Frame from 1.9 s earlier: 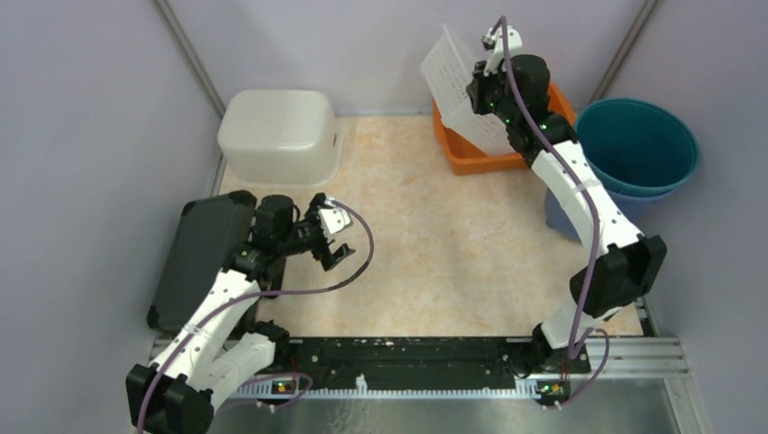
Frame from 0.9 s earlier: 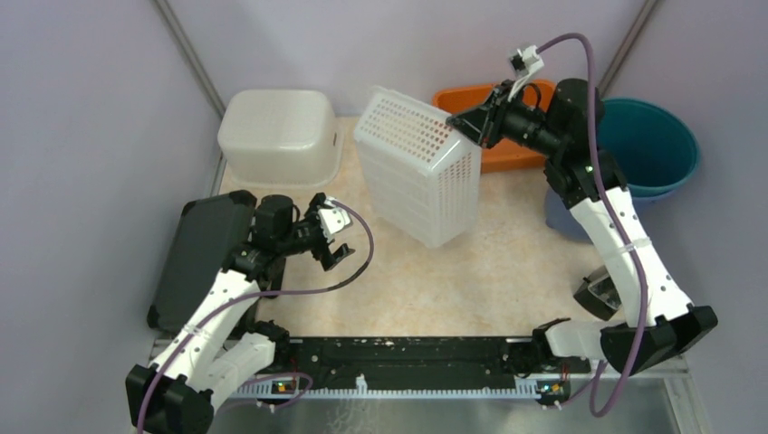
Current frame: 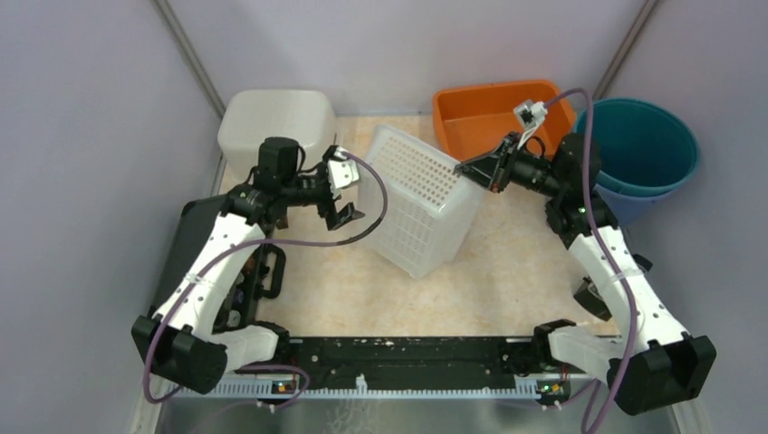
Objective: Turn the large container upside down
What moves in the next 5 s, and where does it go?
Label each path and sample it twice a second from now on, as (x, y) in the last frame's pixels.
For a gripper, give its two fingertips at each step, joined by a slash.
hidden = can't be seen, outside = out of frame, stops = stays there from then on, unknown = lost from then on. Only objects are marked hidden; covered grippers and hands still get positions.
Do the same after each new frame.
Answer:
white perforated basket: (419, 200) (413, 215) (410, 229) (408, 243) (407, 252) (407, 253) (408, 253) (407, 256) (408, 262) (406, 272) (406, 275)
robot's left gripper: (354, 177)/(364, 214) (359, 159)/(374, 190) (357, 159)/(374, 189) (361, 181)/(373, 213) (361, 195)/(371, 227) (360, 197)/(370, 230) (359, 198)/(370, 230) (365, 203)/(375, 232) (364, 202)/(375, 231) (359, 206)/(370, 236) (362, 214)/(368, 247)
robot's right gripper: (457, 166)/(458, 165) (470, 175)/(471, 174) (475, 189)/(476, 189) (473, 206)/(474, 206) (471, 214)/(471, 213) (471, 213)/(471, 213) (471, 212)/(472, 212) (470, 214)/(470, 214) (471, 223)/(472, 223) (471, 225)/(471, 224) (467, 217)/(478, 211)

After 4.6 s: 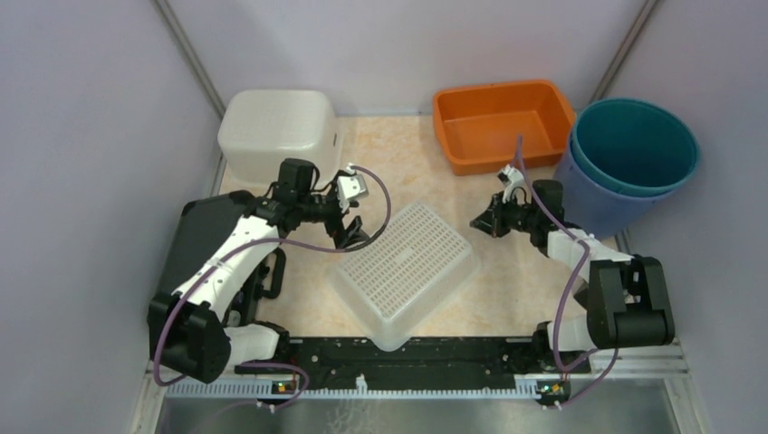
white perforated basket: (406, 275) (406, 275) (406, 275) (406, 275) (397, 266) (387, 258) (382, 253) (382, 253) (386, 246) (393, 230) (394, 222)
robot's left gripper: (359, 206)/(369, 237) (367, 220)/(369, 255) (378, 235)/(373, 271) (381, 242)/(375, 278) (379, 240)/(373, 276) (376, 241)/(369, 277) (370, 248)/(360, 285) (358, 260)/(346, 295) (359, 260)/(350, 295) (366, 234)/(366, 269) (367, 231)/(369, 265)
robot's right gripper: (470, 223)/(470, 223) (472, 208)/(487, 196) (485, 243)/(505, 216) (470, 277)/(482, 245) (455, 260)/(469, 230) (436, 228)/(454, 201) (448, 213)/(467, 184) (450, 229)/(469, 199) (452, 217)/(474, 188) (454, 190)/(481, 164) (435, 150)/(462, 131)

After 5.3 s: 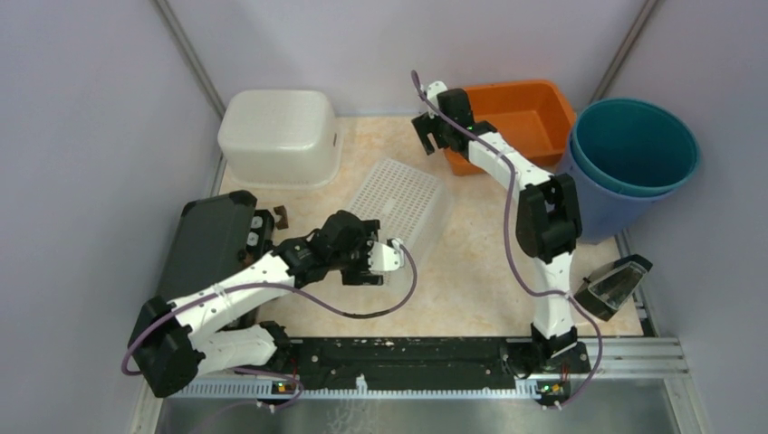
white perforated basket: (394, 222) (394, 222) (394, 222) (394, 222) (394, 222) (395, 216) (397, 213) (401, 211) (417, 200) (442, 183) (453, 178)
orange plastic tub: (504, 126) (504, 126) (486, 113) (467, 100) (452, 91) (458, 92) (461, 96) (457, 100) (460, 97) (464, 93) (471, 89)
robot's left gripper: (365, 234)/(367, 269) (364, 238)/(366, 273) (363, 237)/(365, 272) (364, 232)/(365, 268) (359, 224)/(361, 259) (355, 190)/(364, 222) (346, 162)/(360, 196) (342, 211)/(345, 245) (367, 206)/(367, 237) (414, 187)/(418, 215) (412, 183)/(420, 217)
robot's right gripper: (428, 142)/(454, 128) (435, 154)/(450, 146) (446, 145)/(451, 142) (452, 113)/(458, 110) (465, 108)/(472, 103) (492, 128)/(497, 121) (498, 131)/(504, 123) (493, 131)/(499, 124) (497, 129)/(503, 122) (499, 127)/(505, 119) (504, 119)/(510, 112)

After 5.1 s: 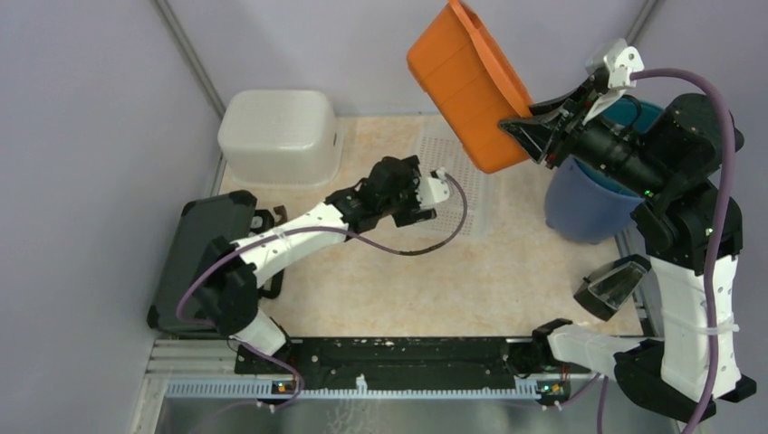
white perforated basket: (454, 177) (449, 177) (459, 175) (484, 172) (494, 170) stops
orange plastic tub: (473, 88) (475, 85) (469, 90) (457, 102) (453, 104) (449, 94) (431, 113) (414, 155) (403, 195) (394, 219) (389, 222)
robot's left gripper: (403, 172)/(415, 206) (381, 167)/(405, 188) (394, 170)/(418, 185) (422, 166)/(444, 180) (421, 159)/(444, 173) (383, 165)/(403, 192) (347, 212)/(354, 253) (336, 209)/(341, 254) (340, 198)/(346, 245) (347, 215)/(351, 257) (345, 213)/(351, 255)
robot's right gripper: (504, 116)/(510, 109) (504, 114)/(511, 107) (501, 120)/(507, 113) (495, 127)/(501, 119) (485, 141)/(490, 133) (492, 107)/(498, 99) (452, 136)/(456, 130) (435, 183)/(436, 176) (425, 243)/(425, 236) (425, 276)/(423, 269) (423, 293)/(416, 269)

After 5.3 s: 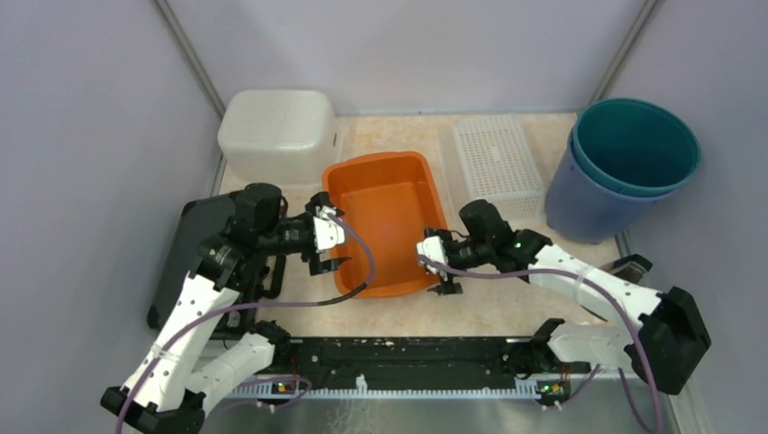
white perforated basket: (494, 170) (494, 170) (494, 170) (494, 159) (502, 150) (515, 145) (528, 143) stops
nested teal and blue buckets: (623, 168) (623, 168) (623, 168) (623, 168) (623, 168) (630, 170) (638, 171) stops
robot's right gripper: (427, 288)/(419, 252) (448, 219)/(456, 180) (461, 211)/(474, 180) (463, 191)/(477, 164) (464, 172)/(482, 150) (478, 165)/(502, 148) (498, 162)/(523, 146) (501, 160)/(527, 143) (507, 133)/(540, 109) (573, 131)/(623, 103) (591, 177)/(631, 153)

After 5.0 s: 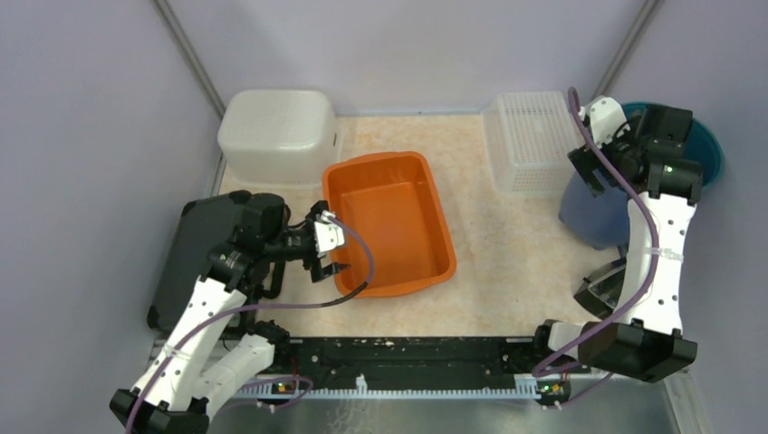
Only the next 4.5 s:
nested teal and blue buckets: (642, 173) (642, 173) (638, 175) (636, 176) (621, 182) (613, 196) stops
robot's right gripper: (591, 178)/(630, 154) (590, 186)/(614, 170) (591, 192)/(593, 191) (591, 194)/(593, 193) (582, 198)/(583, 197) (576, 214)/(585, 205) (567, 167)/(603, 134) (458, 114)/(487, 83) (463, 138)/(478, 122) (491, 149)/(500, 140)

